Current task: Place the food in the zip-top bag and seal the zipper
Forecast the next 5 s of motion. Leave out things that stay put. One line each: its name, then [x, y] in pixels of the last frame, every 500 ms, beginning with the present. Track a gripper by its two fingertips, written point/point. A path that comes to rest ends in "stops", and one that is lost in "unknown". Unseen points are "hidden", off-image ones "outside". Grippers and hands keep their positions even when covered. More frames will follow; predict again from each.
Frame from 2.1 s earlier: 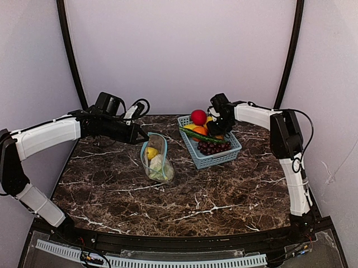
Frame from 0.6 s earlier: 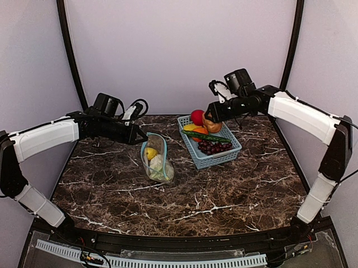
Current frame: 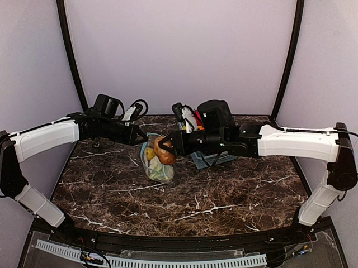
clear zip-top bag: [157, 159] [157, 159] [157, 159] [157, 159] [157, 159] [156, 159] [155, 158] [154, 156] [152, 161] [149, 162] [147, 162]
brown potato: [164, 150] [155, 153] [154, 155] [153, 155] [153, 155] [153, 155] [152, 153] [151, 147] [152, 154] [147, 156] [145, 156]
yellow corn cob: [151, 154] hidden hidden hidden hidden hidden [146, 156] [143, 157] [143, 159] hidden hidden
white cauliflower with green leaves: [160, 168] [160, 169] [160, 169] [160, 170] [160, 170] [160, 170] [160, 171] [158, 169] [155, 176] [153, 174] [152, 174]
left gripper: [148, 138]/[148, 140] [148, 138]/[148, 140] [147, 138]/[146, 140] [146, 138]/[146, 140] [146, 138]/[145, 140] [146, 138]/[145, 139] [143, 136]/[142, 138] [138, 131]/[137, 133] [141, 136]/[140, 138] stops
right gripper: [159, 143]/[167, 151] [151, 147]/[156, 156] [146, 149]/[151, 158] [149, 143]/[157, 155] [157, 156]/[164, 167] [162, 175]/[165, 182] [163, 166]/[166, 173] [167, 156]/[169, 160] [166, 166]/[169, 171] [171, 169]/[177, 176] [163, 177]/[171, 187]

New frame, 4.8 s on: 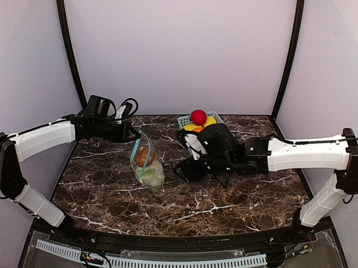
clear zip-top bag: [147, 162] [147, 162] [147, 162] [147, 162] [148, 164] [148, 169] [148, 174] stops
brown potato: [145, 156] [145, 156] [146, 156] [146, 155] [147, 157] [148, 163] [147, 167] [147, 167] [147, 167] [147, 167] hidden
yellow corn cob: hidden hidden hidden hidden hidden [138, 167] [138, 175] [139, 176] hidden hidden hidden
white cauliflower with green leaves: [152, 174] [152, 174] hidden hidden [152, 177] [154, 183] [156, 186] stops
left gripper: [140, 135]/[140, 137] [140, 135]/[140, 137] [140, 135]/[140, 137] [139, 136]/[139, 137] [137, 139]/[136, 140] [132, 149]/[131, 152] [127, 148]/[126, 151] [147, 159]/[147, 171] [158, 167]/[158, 181] [160, 173]/[161, 183] [161, 178]/[161, 184]
right gripper: [173, 170]/[182, 179] [150, 185]/[158, 194] [142, 186]/[147, 194] [142, 186]/[145, 193] [151, 183]/[153, 188] [163, 182]/[164, 184] [162, 186]/[162, 188] stops

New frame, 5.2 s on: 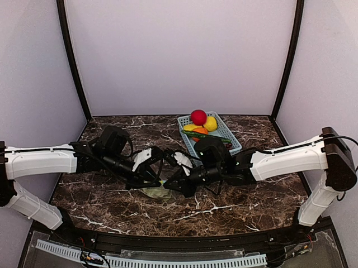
clear zip-top bag: [149, 175] [149, 176] [148, 178] [148, 178] [148, 178] [148, 178] [148, 178] [148, 178] [149, 179] [150, 180] [154, 182]
yellow corn cob: hidden hidden hidden hidden hidden hidden [134, 183] [134, 183] [134, 184] [136, 186] [140, 189]
left gripper: [161, 180]/[161, 185] [163, 181]/[163, 184] [164, 183]/[164, 185] [164, 183]/[164, 185] [164, 184]/[164, 186] [165, 183]/[164, 186] [168, 182]/[166, 187] [167, 182]/[166, 185] [168, 181]/[167, 183] [168, 179]/[167, 182] [168, 177]/[168, 179]
right gripper: [164, 184]/[164, 186] [165, 184]/[166, 186] [167, 185]/[167, 188] [173, 178]/[170, 186] [168, 180]/[167, 186] [166, 184]/[167, 186] [166, 183]/[167, 185] [167, 183]/[168, 185] [169, 180]/[170, 183] [171, 178]/[172, 180] [176, 174]/[177, 176]

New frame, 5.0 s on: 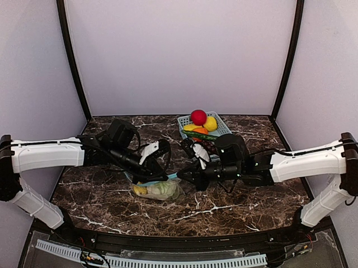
clear zip-top bag: [154, 182] [159, 185] [167, 188] [171, 185] [175, 184] [184, 179] [189, 180] [192, 185] [191, 189] [186, 184] [184, 182]
brown potato: hidden [152, 182] [157, 187] [162, 185] [167, 183] [176, 179] [181, 179] [183, 183] [185, 185] hidden hidden
yellow corn cob: [140, 189] [145, 191] [153, 199] [157, 199] [162, 197] [170, 193] [175, 192] [176, 197] [174, 198] [169, 191] [168, 189]
white cauliflower with green leaves: [163, 189] [168, 190] [176, 193] [178, 190] [183, 188] [190, 183] [195, 183] [198, 189] [198, 193] [191, 188] [190, 187]
left gripper: [168, 177]/[168, 179] [168, 176]/[167, 178] [167, 176]/[167, 178] [167, 175]/[167, 178] [167, 175]/[167, 178] [166, 176]/[166, 178] [166, 177]/[166, 180] [168, 179]/[168, 181] [171, 175]/[170, 177] [169, 166]/[167, 169] [150, 148]/[149, 151]
right gripper: [177, 174]/[177, 176] [183, 170]/[184, 172] [192, 165]/[193, 167] [198, 163]/[198, 165] [204, 160]/[205, 162] [211, 157]/[212, 159] [216, 158]/[217, 160] [218, 166]/[218, 168] [215, 171]/[216, 174] [210, 162]/[212, 167] [211, 155]/[215, 164]

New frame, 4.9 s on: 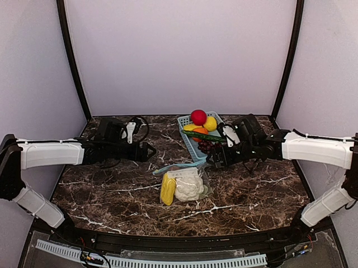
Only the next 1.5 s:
left gripper: [156, 150]/[155, 153] [111, 135]/[109, 140] [86, 136]/[87, 145] [90, 150]/[91, 160]
right gripper: [207, 157]/[212, 167] [234, 139]/[235, 146] [268, 134]/[269, 142] [271, 142]/[271, 152]

